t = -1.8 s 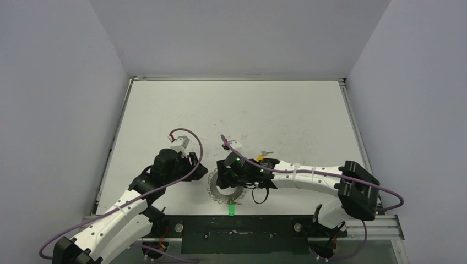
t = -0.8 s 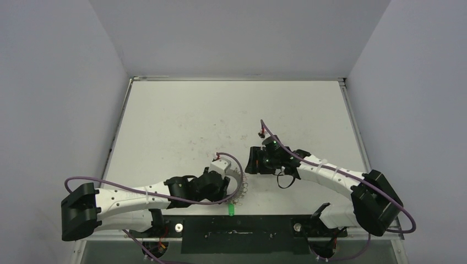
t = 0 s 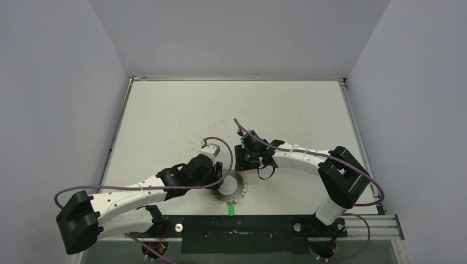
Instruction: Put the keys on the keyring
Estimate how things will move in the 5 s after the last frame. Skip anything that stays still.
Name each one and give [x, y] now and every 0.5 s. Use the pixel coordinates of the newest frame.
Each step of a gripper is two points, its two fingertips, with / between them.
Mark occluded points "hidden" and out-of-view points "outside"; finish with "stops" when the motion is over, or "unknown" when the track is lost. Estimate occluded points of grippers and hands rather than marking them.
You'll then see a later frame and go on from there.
key with green tag: [232, 208] [232, 208] [232, 208] [232, 208] [232, 208] [232, 208] [232, 208] [233, 206] [235, 202] stops
robot's left gripper: [211, 177]/[222, 180] [231, 171]/[239, 174] [238, 168]/[245, 171] [238, 168]/[246, 172] [233, 171]/[242, 175] [233, 172]/[240, 175] [233, 170]/[240, 172] [235, 166]/[240, 168] [233, 163]/[239, 166] [225, 160]/[235, 164] [209, 154]/[223, 158]
robot's right gripper: [236, 169]/[243, 168] [246, 160]/[253, 159] [254, 158]/[261, 159] [254, 159]/[261, 159] [254, 159]/[260, 160] [254, 159]/[260, 160] [254, 160]/[260, 160] [254, 161]/[260, 161] [254, 161]/[260, 162] [253, 162]/[260, 162] [245, 170]/[256, 168]

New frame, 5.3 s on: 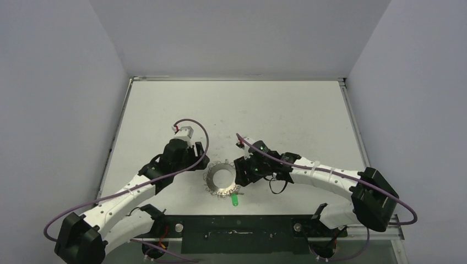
metal keyring disc with wire loops: [223, 179] [223, 179] [223, 179] [223, 179] [223, 179] [223, 179] [223, 179] [227, 181] [231, 184] [234, 187] [231, 188]
robot's left gripper: [195, 160]/[208, 159] [194, 169]/[205, 168] [195, 175]/[205, 174] [195, 176]/[205, 175] [195, 176]/[204, 175] [194, 176]/[204, 175] [194, 176]/[204, 175] [194, 176]/[203, 175] [194, 171]/[203, 172] [211, 160]/[217, 167] [229, 172]/[231, 181]
robot's right gripper: [236, 182]/[246, 176] [221, 198]/[229, 191] [219, 197]/[226, 193] [219, 194]/[223, 192] [220, 194]/[223, 192] [219, 194]/[224, 192] [220, 194]/[224, 192] [222, 195]/[223, 194] [228, 185]/[229, 183] [244, 174]/[245, 172] [236, 178]/[237, 176]

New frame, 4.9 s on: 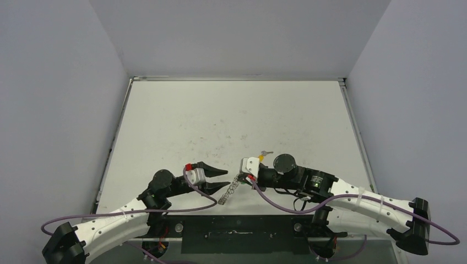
key with yellow tag: [263, 156] [263, 156] [263, 156] hidden [263, 156] [263, 156] [263, 156] [262, 156] [263, 155] [258, 153] [247, 160]
robot's right gripper: [238, 178]/[238, 176] [234, 180]/[234, 177] [234, 180]/[234, 178] [234, 181]/[240, 158] [239, 161]/[256, 143] [263, 148]/[278, 146] [258, 152]/[267, 151] [261, 154]/[265, 153] [264, 152]/[265, 152] [259, 146]/[261, 146] [245, 158]/[246, 157]

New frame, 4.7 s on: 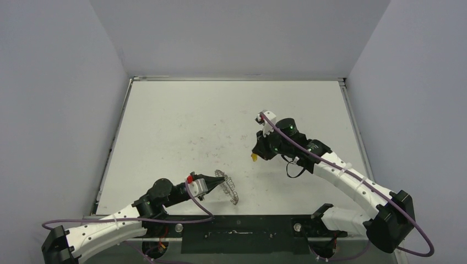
key with yellow tag: [255, 155] [240, 165] [232, 175] [232, 182] [231, 184] [231, 183] [230, 181] hidden hidden hidden hidden
robot's right gripper: [253, 151]/[254, 150] [235, 164]/[236, 163] [229, 171]/[230, 170] [233, 178]/[233, 177] [230, 183]/[230, 182] [229, 177]/[230, 176] [228, 178]/[229, 176] [230, 175]/[231, 174] [229, 181]/[236, 165] [234, 183]/[236, 164] [230, 187]/[228, 180]

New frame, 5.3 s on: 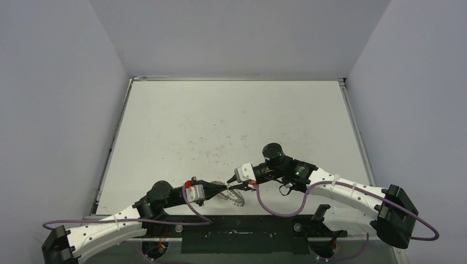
robot's left gripper: [227, 186]/[227, 188] [227, 186]/[227, 188] [223, 176]/[225, 181] [224, 177]/[226, 183] [227, 179]/[228, 183] [228, 180]/[229, 184] [229, 181]/[229, 183] [226, 183]/[227, 184] [227, 183]/[228, 185] [227, 183]/[228, 185] [224, 178]/[226, 184]
robot's right gripper: [228, 188]/[227, 182] [228, 186]/[227, 184] [229, 177]/[229, 175] [228, 181]/[228, 180] [227, 182]/[227, 181] [228, 183]/[228, 181] [229, 184]/[229, 182] [229, 180]/[229, 166] [231, 187]/[228, 176] [227, 184]/[227, 181] [229, 182]/[229, 180]

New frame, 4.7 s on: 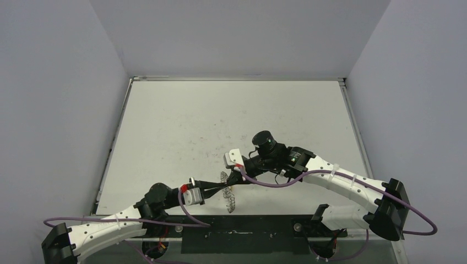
robot's right gripper: [227, 184]/[227, 182] [228, 180]/[228, 178] [229, 182]/[229, 180] [229, 183]/[229, 181] [227, 183]/[227, 177] [230, 178]/[230, 163] [225, 181]/[226, 171] [227, 180]/[228, 178] [228, 181]/[229, 180] [230, 187]/[231, 175] [228, 186]/[228, 173]

